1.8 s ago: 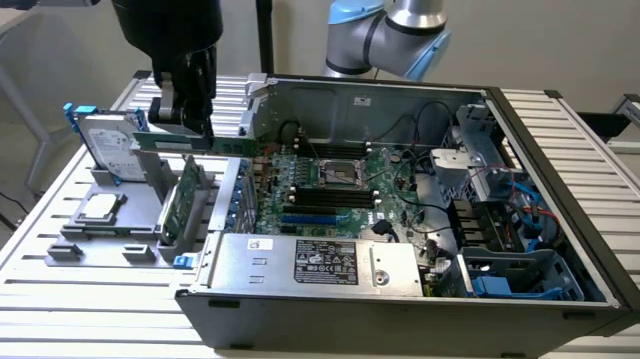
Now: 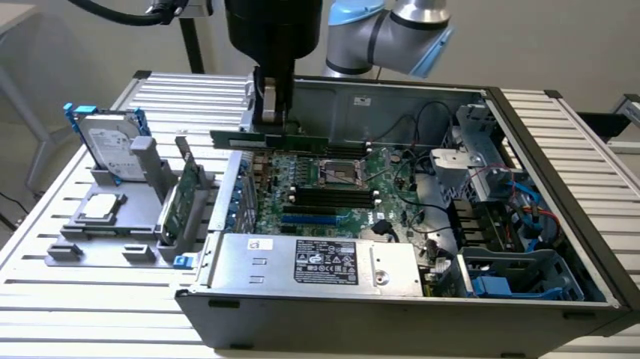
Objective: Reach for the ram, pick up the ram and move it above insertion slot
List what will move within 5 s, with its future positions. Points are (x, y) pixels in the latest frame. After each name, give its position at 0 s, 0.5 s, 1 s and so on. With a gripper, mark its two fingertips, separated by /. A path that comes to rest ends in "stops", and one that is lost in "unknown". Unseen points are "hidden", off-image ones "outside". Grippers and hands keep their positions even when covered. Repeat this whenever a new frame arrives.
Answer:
green RAM stick: (270, 142) (284, 139) (298, 137) (309, 133) (316, 130) (321, 128) (327, 125) (332, 123) stops
gripper: (275, 140)/(275, 142) (293, 140)/(292, 142) (305, 137)/(305, 139) (315, 132)/(315, 134) (324, 128)/(324, 130) (332, 123)/(332, 125) (338, 121)/(338, 123) stops

